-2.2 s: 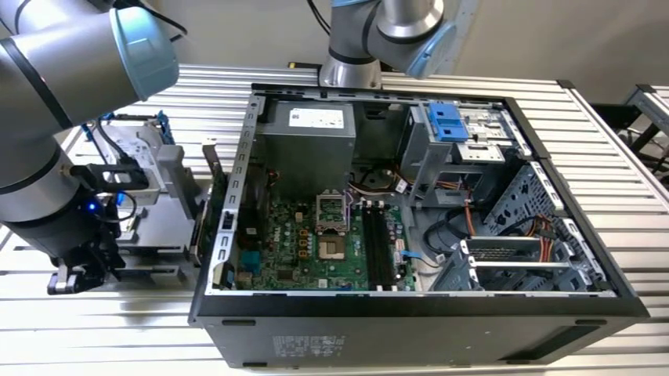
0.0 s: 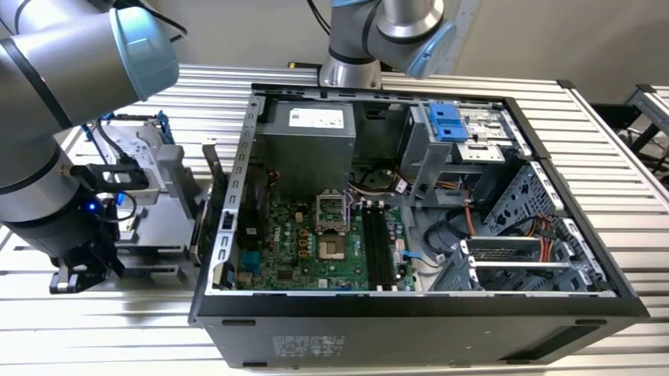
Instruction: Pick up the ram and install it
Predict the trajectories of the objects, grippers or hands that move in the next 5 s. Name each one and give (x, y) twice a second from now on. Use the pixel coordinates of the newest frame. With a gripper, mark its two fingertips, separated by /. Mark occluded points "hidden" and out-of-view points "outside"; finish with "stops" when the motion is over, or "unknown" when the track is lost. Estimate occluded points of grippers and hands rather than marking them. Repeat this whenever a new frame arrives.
RAM stick: (124, 273) (124, 273) (124, 272) (123, 271) (121, 269) (120, 268) (118, 266) (115, 264) (114, 262) (112, 260) (110, 258)
gripper: (111, 273)/(111, 273) (111, 273)/(111, 273) (111, 273)/(111, 273) (111, 273)/(111, 273) (109, 272)/(109, 272) (107, 270)/(107, 270) (106, 267)/(106, 267) (104, 266)/(104, 266) (103, 264)/(103, 264) stops

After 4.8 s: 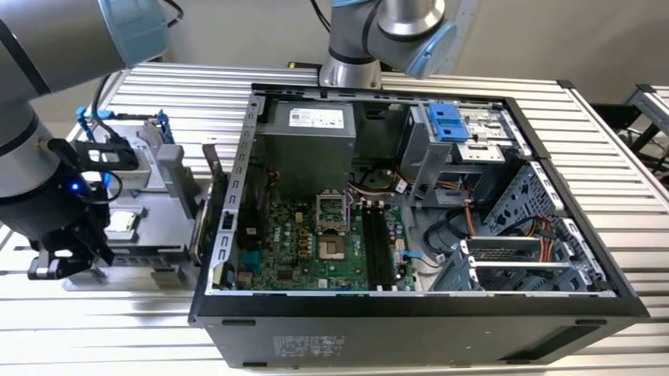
RAM stick: (111, 259) (109, 257) (107, 255) (105, 254) (103, 252) (102, 248) (100, 245) (99, 242) (98, 239) (97, 236) (96, 233)
gripper: (100, 261)/(100, 261) (99, 259)/(99, 259) (97, 257)/(97, 257) (95, 254)/(95, 254) (93, 251)/(93, 251) (90, 247)/(90, 247) (89, 244)/(89, 244) (87, 240)/(87, 240) (85, 238)/(85, 238) (83, 235)/(83, 235) (81, 232)/(81, 232)

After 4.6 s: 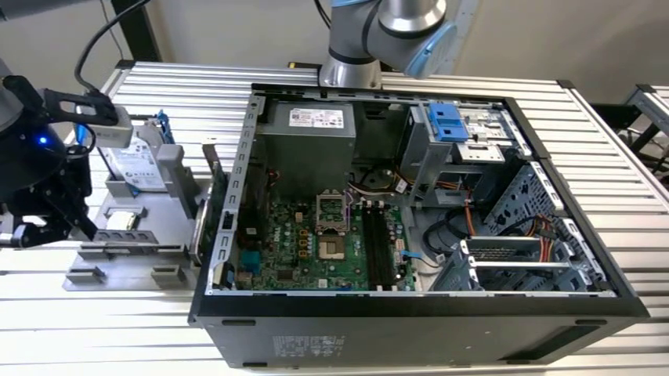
RAM stick: (97, 235) (96, 233) (95, 231) (94, 229) (93, 226) (91, 223) (90, 221) (89, 218) (87, 215) (86, 213) (84, 210)
gripper: (83, 234)/(83, 234) (81, 232)/(81, 232) (80, 230)/(80, 230) (79, 227)/(79, 227) (78, 225)/(78, 225) (76, 222)/(76, 222) (74, 219)/(74, 219) (73, 217)/(73, 217) (71, 215)/(71, 215) (69, 212)/(69, 212) (66, 208)/(66, 208)

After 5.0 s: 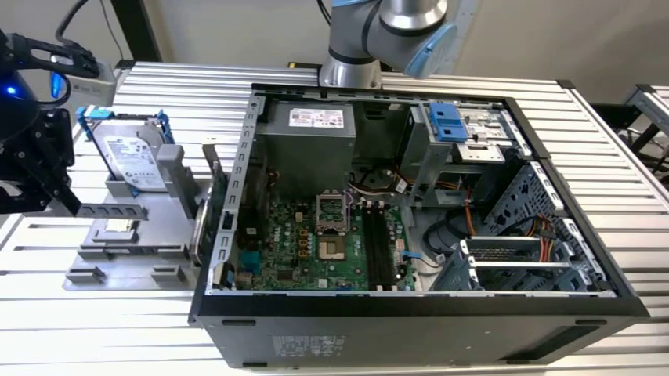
RAM stick: (84, 210) (80, 205) (76, 200) (72, 195) (68, 190) (63, 183) (58, 175) (53, 168) (48, 161) stops
gripper: (66, 208)/(66, 208) (63, 204)/(63, 204) (59, 199)/(59, 199) (55, 194)/(55, 194) (51, 187)/(51, 187) (46, 180)/(46, 180) (41, 172)/(41, 172) (35, 164)/(35, 164) (29, 156)/(29, 156) stops

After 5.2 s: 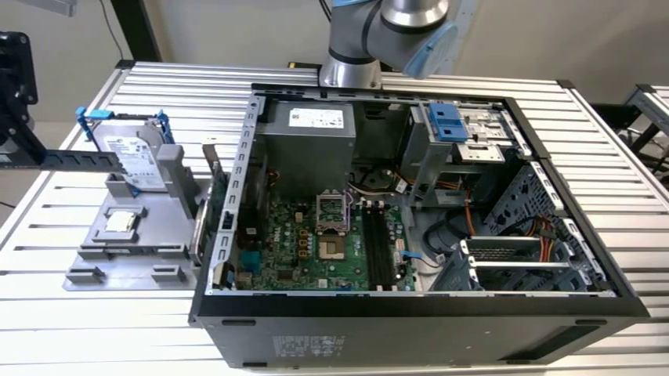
RAM stick: (50, 161) (58, 161) (66, 161) (76, 160) (85, 160) (94, 160) (100, 160) (104, 161) (108, 162) (115, 163) (126, 163)
gripper: (32, 156)/(32, 156) (45, 156)/(45, 156) (47, 156)/(47, 156) (58, 157)/(58, 157) (71, 157)/(71, 157) (81, 157)/(81, 157) (90, 157)/(90, 157) (94, 157)/(94, 157) (96, 158)/(96, 158) (103, 160)/(103, 160) (115, 161)/(115, 161)

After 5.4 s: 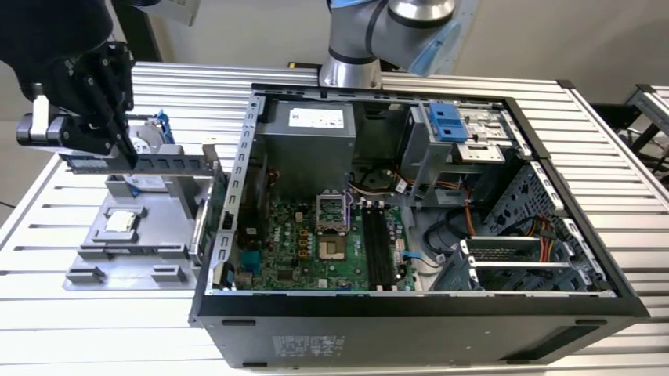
RAM stick: (136, 164) (146, 164) (157, 164) (168, 165) (179, 165) (191, 166) (203, 166) (216, 166) (229, 167) (240, 167) (252, 168)
gripper: (125, 161)/(125, 161) (135, 161)/(135, 161) (146, 162)/(146, 162) (158, 162)/(158, 162) (169, 162)/(169, 162) (182, 163)/(182, 163) (195, 163)/(195, 163) (207, 164)/(207, 164) (219, 164)/(219, 164) (230, 164)/(230, 164) (242, 165)/(242, 165)

